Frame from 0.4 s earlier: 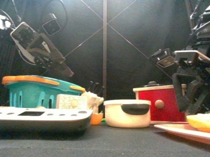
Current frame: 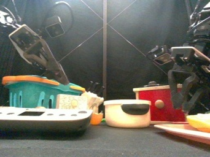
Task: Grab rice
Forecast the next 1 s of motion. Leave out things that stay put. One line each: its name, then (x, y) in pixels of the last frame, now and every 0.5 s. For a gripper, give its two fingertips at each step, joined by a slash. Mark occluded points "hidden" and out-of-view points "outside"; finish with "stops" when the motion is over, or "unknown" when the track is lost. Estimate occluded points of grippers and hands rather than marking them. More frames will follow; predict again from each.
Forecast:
left gripper: (65, 85)/(69, 83) (65, 96)/(70, 94) (68, 104)/(71, 101)

